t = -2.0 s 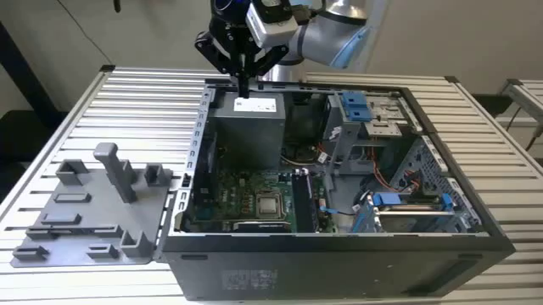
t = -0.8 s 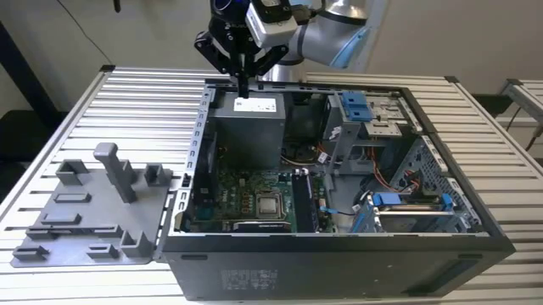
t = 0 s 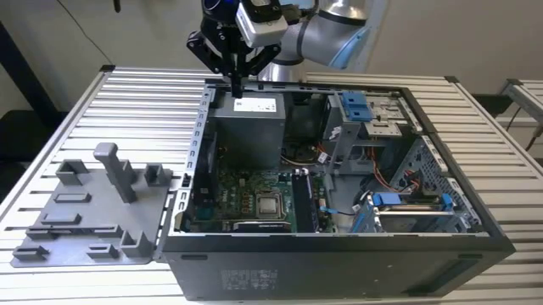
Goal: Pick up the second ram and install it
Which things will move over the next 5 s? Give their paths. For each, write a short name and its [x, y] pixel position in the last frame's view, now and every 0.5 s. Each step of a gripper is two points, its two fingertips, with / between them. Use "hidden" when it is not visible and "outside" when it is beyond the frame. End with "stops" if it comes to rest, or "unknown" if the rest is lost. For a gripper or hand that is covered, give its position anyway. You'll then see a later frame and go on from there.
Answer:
gripper: [236, 95]/[236, 95] [230, 95]/[230, 95] [224, 95]/[223, 95] [217, 95]/[217, 95] [210, 95]/[210, 95] [204, 95]/[203, 95] [197, 95]/[197, 95] [191, 95]/[190, 95] [184, 95]/[183, 95] [177, 96]/[177, 96] [170, 96]/[170, 96]

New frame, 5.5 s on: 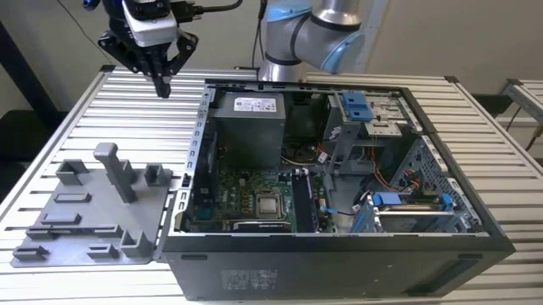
gripper: [163, 96]/[163, 96] [156, 96]/[156, 96] [149, 96]/[148, 96] [140, 97]/[140, 96] [131, 97]/[131, 97] [120, 97]/[120, 97] [109, 98]/[108, 98] [99, 99]/[99, 99] [92, 99]/[91, 99] [81, 100]/[81, 100] [67, 102]/[66, 102]

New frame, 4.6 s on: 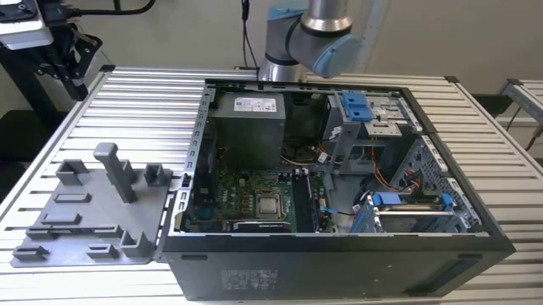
gripper: [78, 101]/[78, 101] [64, 102]/[63, 102] [53, 104]/[52, 103] [52, 104]/[51, 104] [49, 110]/[49, 110] [48, 115]/[47, 115] [44, 123]/[43, 123] [38, 132]/[38, 132] [33, 141]/[32, 141] [27, 151]/[27, 151] [23, 159]/[22, 159]

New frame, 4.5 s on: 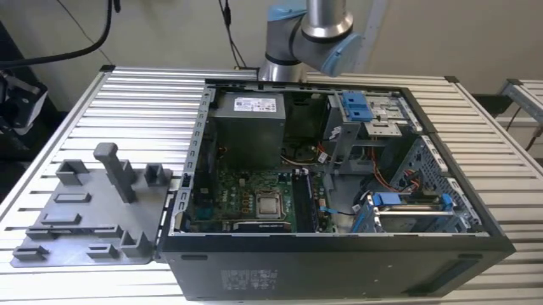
gripper: [27, 151]/[27, 151] [23, 159]/[22, 159] stops

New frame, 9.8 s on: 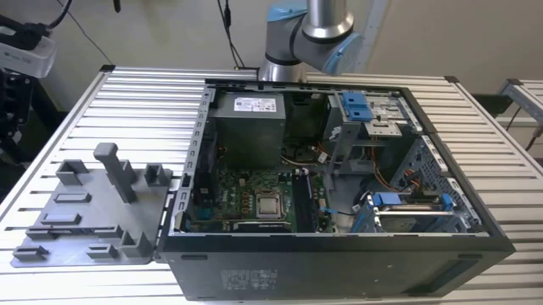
gripper: [15, 167]/[15, 168] [16, 168]/[15, 169] [18, 170]/[18, 170] [22, 170]/[22, 171] [26, 168]/[25, 169] [26, 167]/[26, 167] [26, 167]/[26, 167] [26, 167]/[26, 167] [26, 167]/[26, 167] [26, 166]/[25, 168] [30, 160]/[22, 174]

